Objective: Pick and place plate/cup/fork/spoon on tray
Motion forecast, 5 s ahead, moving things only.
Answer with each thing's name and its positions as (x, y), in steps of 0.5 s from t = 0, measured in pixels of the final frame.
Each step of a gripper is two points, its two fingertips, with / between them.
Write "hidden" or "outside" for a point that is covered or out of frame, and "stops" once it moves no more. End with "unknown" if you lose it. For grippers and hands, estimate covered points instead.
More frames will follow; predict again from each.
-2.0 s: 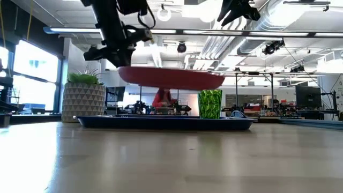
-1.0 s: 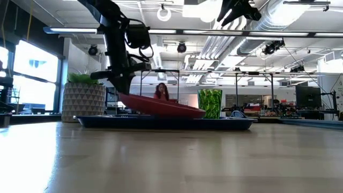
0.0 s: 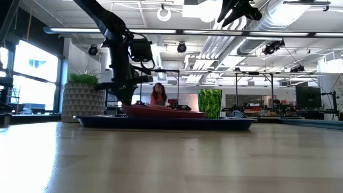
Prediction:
robot's left gripper: (127, 109)/(127, 109) (127, 109)/(128, 109) (128, 109)/(128, 109) (128, 109)/(129, 109) (129, 109)/(131, 109) (130, 106)/(133, 106) (134, 89)/(137, 87) (135, 61)/(137, 60) (134, 53)/(136, 51) stops
robot's right gripper: (219, 23)/(222, 27) (219, 23)/(222, 27) (219, 23)/(222, 27) (219, 23)/(222, 27) (219, 23)/(222, 27) (219, 23)/(222, 27) (219, 28)/(223, 31) (219, 32)/(223, 35) (211, 41)/(217, 45) (211, 70)/(217, 73) (214, 84)/(219, 86)

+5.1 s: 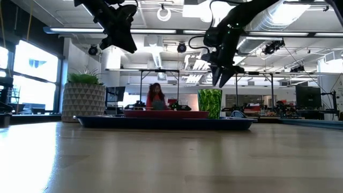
robot's left gripper: (134, 53)/(136, 51) (135, 52)/(136, 51) (135, 52)/(136, 51) (135, 52)/(136, 51) (135, 52)/(136, 51) (135, 52)/(136, 51) (135, 52)/(136, 51) (135, 52)/(136, 51) (129, 57)/(130, 55) (127, 73)/(129, 72) (124, 85)/(126, 84)
robot's right gripper: (214, 86)/(220, 87) (216, 87)/(221, 89) (215, 95)/(221, 96) (218, 97)/(220, 97) (219, 100)/(220, 100) (221, 100)/(222, 100) (219, 100)/(222, 100) (218, 94)/(222, 95) (219, 74)/(223, 75) (217, 56)/(221, 58) (215, 54)/(219, 57)

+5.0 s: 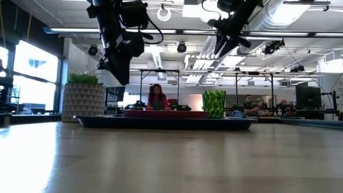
red plate: (166, 115) (166, 115) (166, 115) (169, 115) (171, 115) stops
robot's left gripper: (124, 85)/(126, 84) (121, 94)/(123, 93) (117, 115)/(118, 115) (125, 116)/(127, 116) (132, 115)/(134, 115) (126, 112)/(128, 112) (115, 92)/(116, 92) (118, 61)/(119, 59) (117, 53)/(118, 51) stops
robot's right gripper: (215, 54)/(219, 57) (212, 52)/(216, 55) (211, 52)/(215, 55) (211, 52)/(215, 55) (211, 52)/(215, 55) (210, 52)/(215, 54) (205, 40)/(209, 44) (217, 23)/(223, 30) outside/(281, 4) outside outside

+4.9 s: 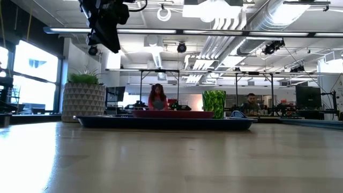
spoon with beige handle: hidden hidden hidden hidden hidden hidden hidden hidden hidden (263, 45) (232, 45)
robot's right gripper: outside outside outside outside outside outside outside outside outside (264, 51)/(266, 52) (221, 43)/(222, 44)

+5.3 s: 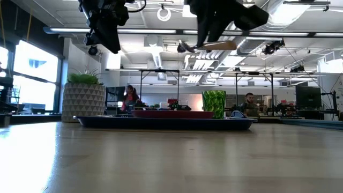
spoon with beige handle: (208, 46) (204, 80) (210, 115) (213, 134) (212, 132) (204, 141) (202, 144) stops
robot's left gripper: (117, 54)/(118, 51) (116, 54)/(118, 52) (116, 54)/(118, 52) (116, 54)/(118, 52) (116, 54)/(118, 52) (116, 54)/(117, 52) (116, 54)/(117, 52) (111, 56)/(112, 54) (107, 57)/(109, 55) (104, 58)/(106, 57) (112, 51)/(117, 47)
robot's right gripper: (205, 48)/(206, 48) (190, 77)/(193, 78) (201, 116)/(204, 117) (204, 129)/(206, 129) (199, 128)/(209, 129) (195, 139)/(205, 141) (186, 140)/(201, 142) (178, 129)/(201, 132) (189, 86)/(206, 89) (199, 45)/(210, 50) (220, 16)/(226, 21)

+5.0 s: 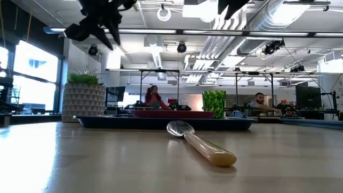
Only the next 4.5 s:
robot's left gripper: (112, 51)/(117, 47) (150, 11)/(153, 5) outside outside (192, 18)/(195, 15) (196, 31)/(196, 31) outside (204, 9)/(204, 9) (190, 33)/(197, 27) (186, 70)/(196, 65)
robot's right gripper: (220, 16)/(226, 21) (230, 15)/(234, 19) (242, 14)/(245, 16) (251, 6)/(253, 9) (252, 6)/(255, 9) stops

